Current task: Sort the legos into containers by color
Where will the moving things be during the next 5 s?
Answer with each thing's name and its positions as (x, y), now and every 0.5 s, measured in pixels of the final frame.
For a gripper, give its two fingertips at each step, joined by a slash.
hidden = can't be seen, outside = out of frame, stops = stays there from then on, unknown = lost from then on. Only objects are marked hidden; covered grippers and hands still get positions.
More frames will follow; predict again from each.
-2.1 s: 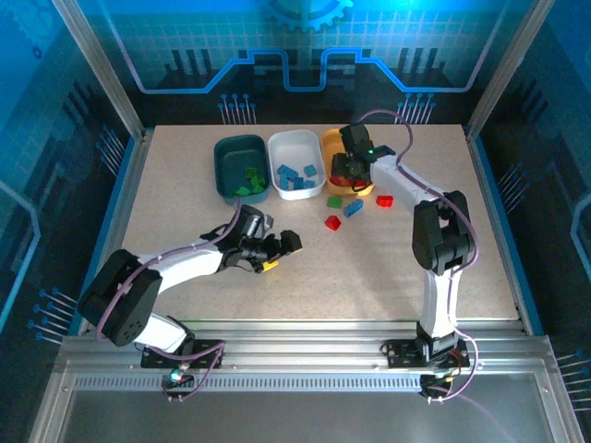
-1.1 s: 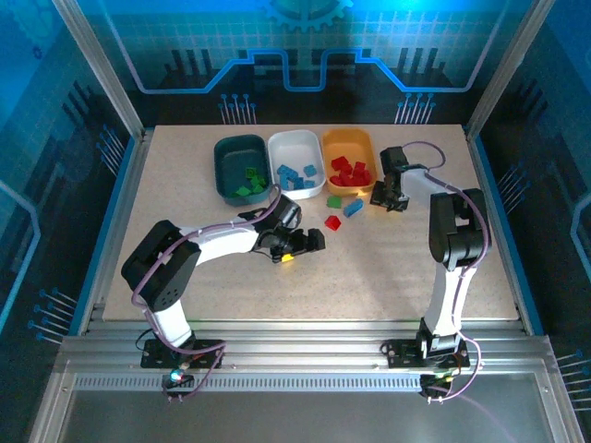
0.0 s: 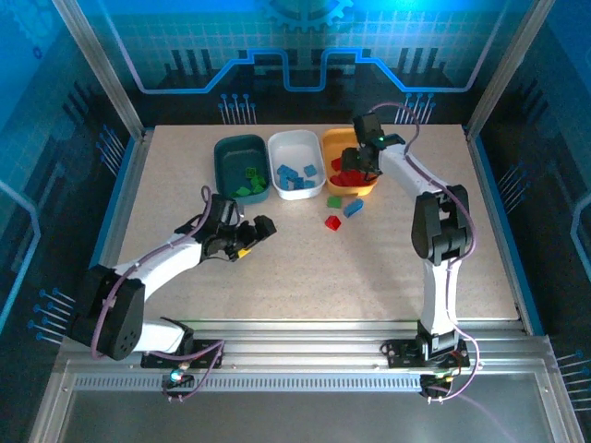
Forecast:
red lego brick: (332, 222) (332, 222) (332, 222) hidden hidden (355, 146) stops
blue lego brick: (353, 208) hidden hidden hidden hidden (353, 208) hidden hidden hidden hidden (291, 177)
robot's left gripper: (250, 247)/(273, 232) (245, 259)/(267, 243) (243, 259)/(265, 243) (241, 258)/(263, 242) (239, 260)/(261, 244) (238, 257)/(260, 241) (237, 259)/(258, 243) (237, 260)/(258, 244) (235, 261)/(257, 245) (205, 255)/(222, 231) (211, 252)/(226, 230)
robot's right gripper: (348, 165)/(369, 167) (321, 210)/(341, 203) (323, 224)/(340, 218) (328, 223)/(336, 220) (344, 164)/(364, 164) (346, 204)/(369, 208) (352, 205)/(366, 209) (354, 213)/(365, 215) (360, 216)/(369, 218) (308, 188)/(317, 187) (311, 194)/(336, 193)

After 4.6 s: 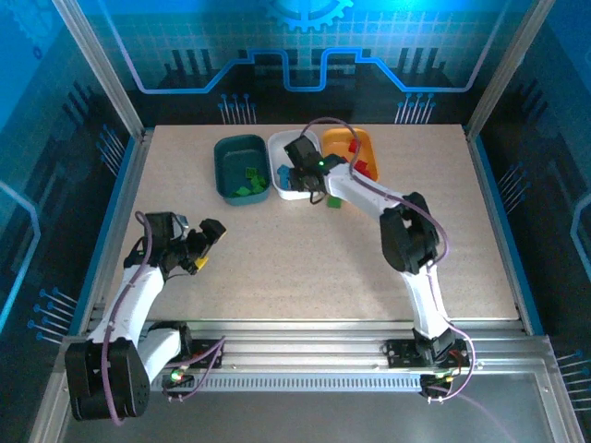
green lego brick: (334, 201) hidden hidden hidden hidden hidden hidden (230, 180) stops
robot's left gripper: (207, 255)/(223, 232) (211, 254)/(227, 231) (213, 255)/(228, 233) (213, 255)/(228, 232) (213, 255)/(228, 232) (210, 254)/(225, 231) (212, 257)/(226, 234) (195, 233)/(213, 212) (187, 225)/(212, 215) (187, 218)/(217, 215) (192, 201)/(221, 200)
robot's right gripper: (298, 181)/(311, 180) (318, 199)/(343, 200) (326, 205)/(347, 208) (326, 204)/(339, 206) (333, 210)/(344, 212) (274, 187)/(285, 185) (243, 182)/(265, 175) (275, 182)/(307, 169) (355, 209)/(392, 199) (380, 217)/(412, 208) (377, 210)/(407, 203)

